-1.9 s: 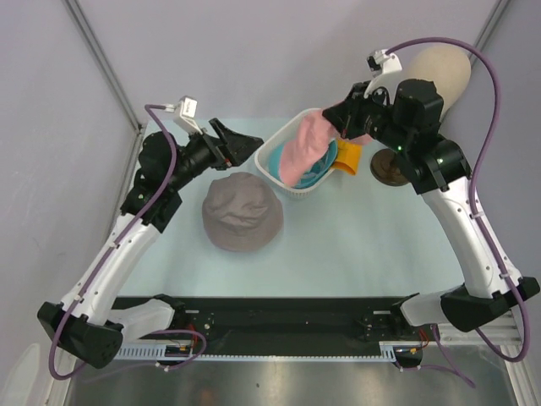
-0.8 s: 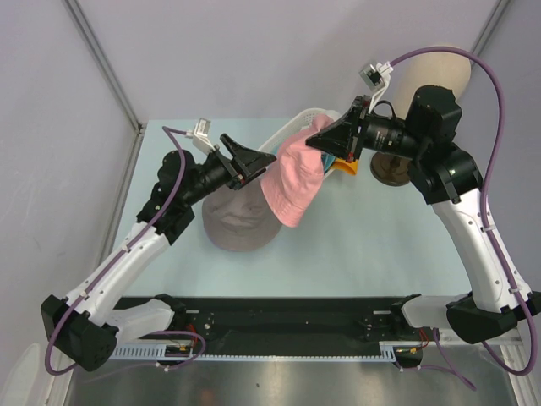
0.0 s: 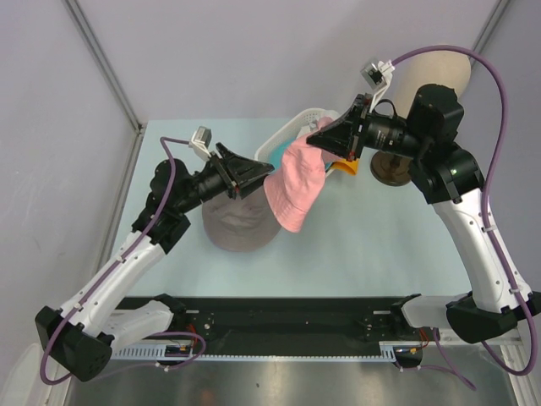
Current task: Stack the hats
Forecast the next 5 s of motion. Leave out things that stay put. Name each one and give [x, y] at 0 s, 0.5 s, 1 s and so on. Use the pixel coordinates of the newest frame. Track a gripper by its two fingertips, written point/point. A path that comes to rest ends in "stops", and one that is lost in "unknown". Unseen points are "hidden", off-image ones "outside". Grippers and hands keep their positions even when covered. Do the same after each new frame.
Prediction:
pink bucket hat: [298, 177] [301, 176] [298, 176] [294, 172] [290, 172] [283, 175] [274, 180] [269, 179] [255, 185] [241, 191] [231, 197]
robot's left gripper: [271, 175]/[273, 166] [270, 170]/[271, 163] [270, 178]/[271, 169] [273, 181]/[275, 172] [278, 169]/[278, 168] [256, 174]/[256, 174] [254, 187]/[254, 187] [250, 185]/[250, 185] [225, 190]/[225, 190] [205, 204]/[205, 204] [205, 213]/[205, 213]
robot's right gripper: [308, 138]/[308, 138] [306, 143]/[306, 143] [305, 138]/[305, 138] [304, 134]/[304, 134] [302, 144]/[302, 144] [294, 154]/[294, 154] [284, 151]/[284, 151] [285, 150]/[285, 150] [262, 154]/[262, 154] [240, 168]/[246, 163] [276, 174]/[291, 169]

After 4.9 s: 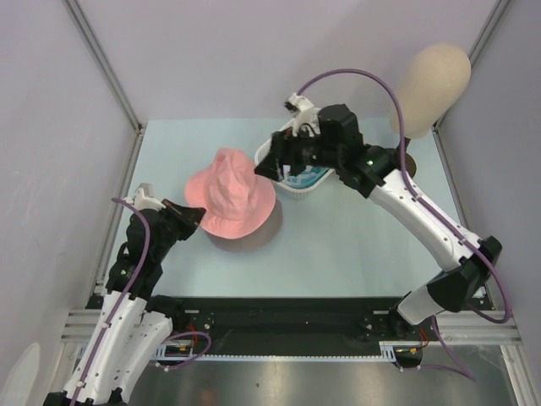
pink bucket hat: [231, 195] [232, 200] [232, 201] [232, 203] [234, 204] [237, 205] [238, 206] [238, 207] [239, 208] stops
robot's left gripper: [203, 209]/[203, 209] [208, 218]/[208, 218] [209, 219]/[209, 219] [210, 220]/[210, 220] [199, 224]/[211, 212] [194, 209]/[201, 200] [197, 214]/[203, 204] [200, 217]/[206, 208] [205, 215]/[205, 215] [202, 219]/[202, 219] [203, 221]/[203, 221]
robot's right gripper: [256, 169]/[272, 160] [275, 185]/[286, 185] [265, 190]/[274, 191] [267, 197]/[267, 197] [272, 202]/[272, 202] [274, 206]/[274, 206] [273, 206]/[273, 206] [271, 207]/[271, 207] [272, 207]/[272, 207] [274, 211]/[274, 211] [275, 211]/[275, 211]

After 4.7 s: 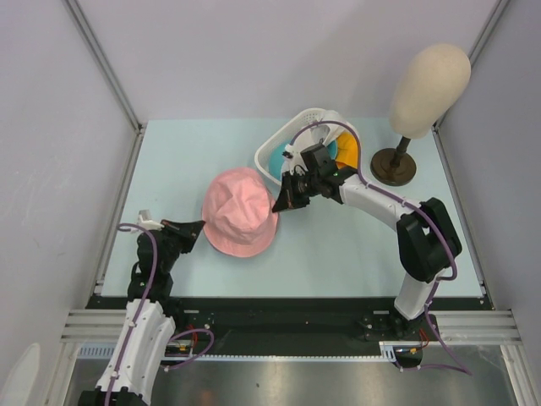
pink bucket hat: [240, 212] [238, 210] [231, 206] [229, 203] [230, 203] [231, 202] [229, 205] stops
robot's left gripper: [202, 222]/[202, 222] [201, 215]/[201, 215] [196, 194]/[196, 194] [200, 185]/[200, 185] [200, 184]/[200, 184] [200, 184]/[200, 184] [200, 183]/[200, 183] [199, 187]/[199, 187] [199, 189]/[199, 189] [148, 181]/[168, 161] [143, 175]/[168, 158]
robot's right gripper: [274, 211]/[274, 211] [275, 213]/[275, 213] [281, 207]/[291, 206] [264, 180]/[274, 177] [258, 182]/[267, 180] [257, 181]/[258, 181] [261, 189]/[261, 189] [262, 195]/[262, 195] [262, 198]/[262, 198] [275, 203]/[291, 201] [317, 156]/[337, 157]

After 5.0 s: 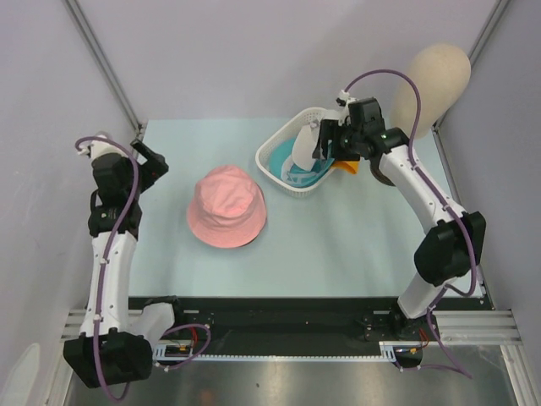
white baseball cap: [316, 139] [316, 139] [316, 139] [310, 131] [301, 142] [290, 156] [289, 165] [288, 172] [288, 178] stops
robot's left gripper: [137, 175]/[162, 157] [161, 173]/[189, 160] [161, 166]/[190, 154] [170, 150]/[200, 141] [251, 118]/[281, 127] [268, 111]/[300, 134] [276, 113]/[308, 142] [247, 119]/[281, 147] [265, 127]/[293, 160] [268, 135]/[293, 165] [278, 133]/[283, 138]
robot's right gripper: [314, 156]/[334, 157] [332, 156]/[351, 159] [311, 152]/[329, 155] [319, 146]/[319, 146] [320, 122]/[320, 122] [308, 172]/[308, 172] [308, 186]/[308, 186] stops

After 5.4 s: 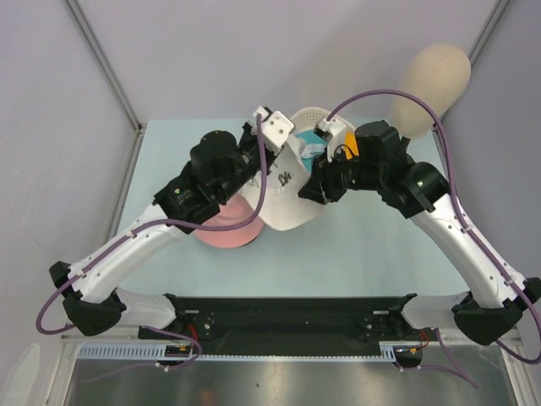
white baseball cap: [281, 183] [272, 149] [280, 141] [283, 137] [363, 86] [442, 40] [486, 30] [480, 41] [438, 60] [427, 66] [444, 69]
robot's left gripper: [281, 131]/[281, 131] [271, 105]/[271, 105] [275, 95]/[275, 95] [267, 95]/[267, 95] [252, 98]/[280, 102] [229, 103]/[260, 104] [211, 118]/[241, 116] [205, 118]/[235, 115] [210, 126]/[239, 123] [208, 128]/[237, 126] [207, 132]/[236, 130]
robot's right gripper: [299, 192]/[304, 188] [295, 177]/[307, 167] [302, 171]/[315, 162] [308, 158]/[308, 158] [347, 138]/[347, 138] [455, 78]/[455, 78] [491, 48]/[491, 48] [472, 62]/[472, 62] [425, 82]/[425, 82] [424, 89]/[424, 89] [450, 80]/[450, 80]

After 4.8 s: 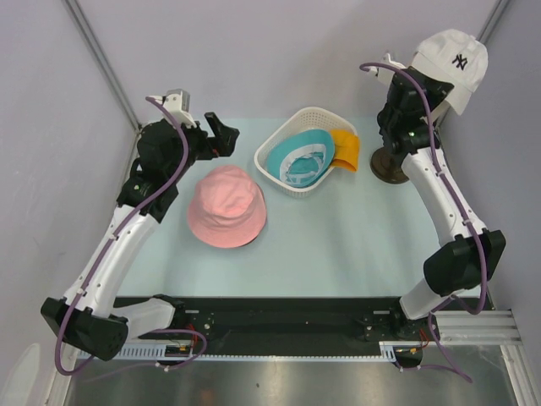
white baseball cap: [449, 69] [434, 69] [427, 77] [426, 87] stops
robot's left gripper: [207, 132]/[236, 130] [207, 135]/[236, 133] [206, 137]/[235, 135] [206, 140]/[235, 138] [207, 140]/[235, 138] [205, 140]/[233, 137] [199, 145]/[227, 142] [185, 174]/[214, 168] [181, 178]/[211, 171] [180, 173]/[210, 167] [177, 168]/[208, 161]
robot's right gripper: [450, 85]/[450, 85] [436, 82]/[436, 82] [427, 107]/[427, 107] [421, 119]/[421, 119] [421, 121]/[421, 121] [403, 127]/[420, 109] [348, 169]/[373, 147] [300, 191]/[328, 176] [306, 162]/[333, 164] [306, 173]/[330, 179] [313, 161]/[333, 167]

